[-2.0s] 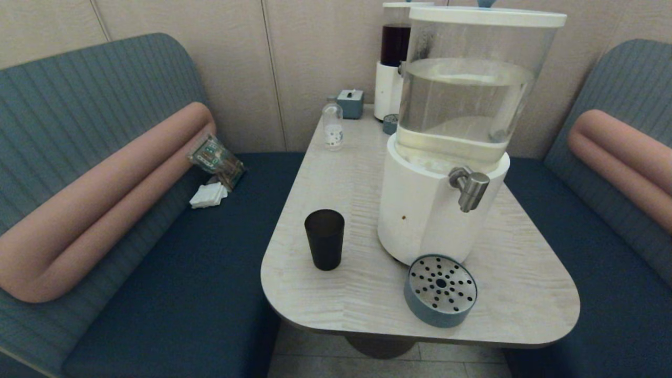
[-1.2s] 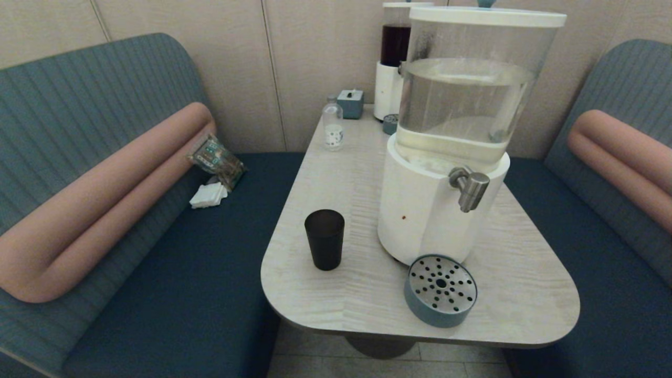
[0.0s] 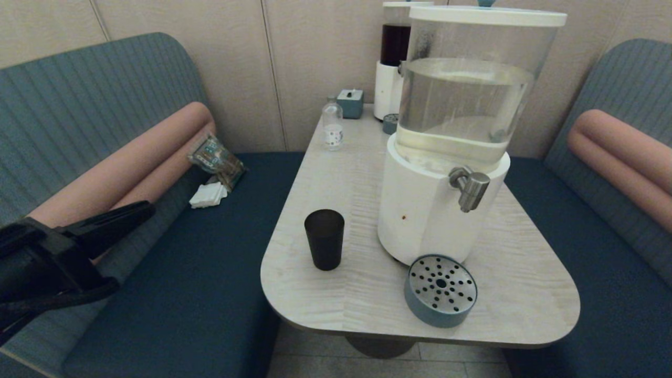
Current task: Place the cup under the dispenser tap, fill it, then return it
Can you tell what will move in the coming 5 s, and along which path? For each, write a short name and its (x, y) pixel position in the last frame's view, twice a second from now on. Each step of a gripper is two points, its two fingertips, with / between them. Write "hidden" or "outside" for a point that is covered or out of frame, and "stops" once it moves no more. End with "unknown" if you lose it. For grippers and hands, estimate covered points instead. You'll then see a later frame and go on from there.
robot's left gripper: (148, 204)/(148, 205) (206, 255)/(207, 255) (228, 278)/(230, 289) (242, 244)/(251, 279) (264, 235)/(272, 273) (286, 235)/(293, 272) (300, 230)/(310, 265) (311, 225)/(322, 257) (322, 221)/(335, 250) (327, 222)/(336, 240) (331, 222)/(339, 241)

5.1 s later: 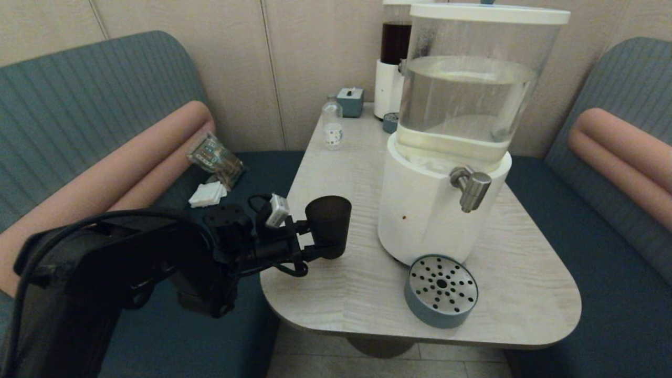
black plastic cup: (330, 227) (371, 230) (408, 234) (427, 240) (439, 250) (450, 260) (454, 259) (455, 260) (454, 263) stops
robot's left gripper: (332, 221)/(341, 241) (375, 225)/(388, 251) (407, 224)/(422, 251) (426, 235)/(441, 261) (440, 249)/(456, 276) (443, 253)/(458, 279) (444, 251)/(464, 284) (446, 242)/(473, 286) (439, 252)/(468, 301) (433, 256)/(463, 310) (421, 248)/(454, 296)

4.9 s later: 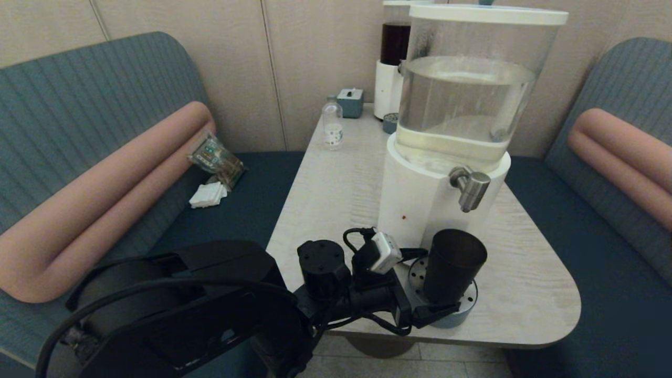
robot's left gripper: (426, 251)/(458, 301) (412, 243)/(443, 289) (410, 275)/(430, 310) (451, 318)/(452, 319) (458, 315)/(459, 316) (459, 305)/(459, 306) (455, 291)/(456, 292) (453, 288)/(454, 289) (451, 287)/(452, 288) (444, 297)/(444, 298) (327, 177)/(328, 177)

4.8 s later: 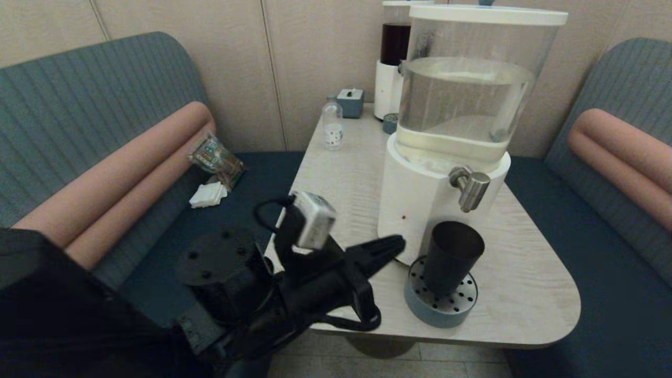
robot's left gripper: (402, 239)/(403, 239) (174, 122)/(175, 122) outside outside outside outside outside stops
robot's right gripper: outside outside outside outside outside outside outside outside outside outside (573, 146)/(573, 146)

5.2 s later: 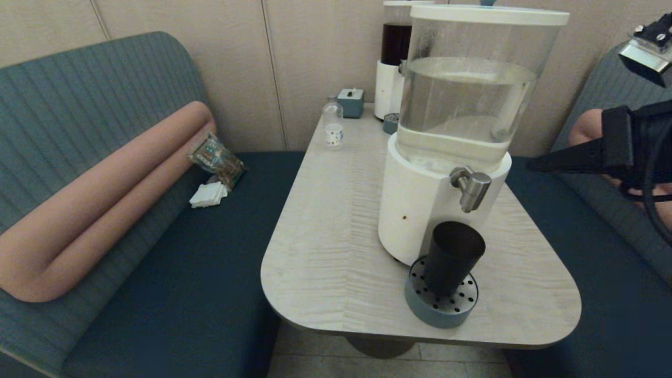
robot's right gripper: (531, 158)/(532, 159) (519, 156)/(520, 156) (503, 155)/(504, 155) (497, 149)/(498, 149) (486, 149)/(487, 149) (477, 158)/(478, 159) (474, 166)/(475, 166) (470, 166)/(471, 167) (459, 164)/(460, 164) (457, 167)/(458, 168) (487, 146)/(488, 147)

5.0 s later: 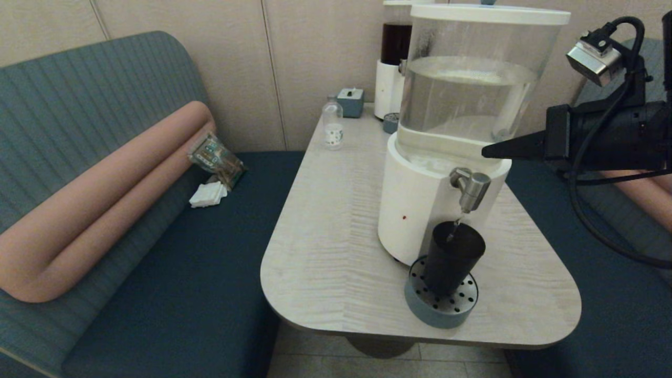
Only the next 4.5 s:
robot's right gripper: (487, 146)/(488, 147) (553, 151)/(553, 151) outside outside outside outside outside outside stops

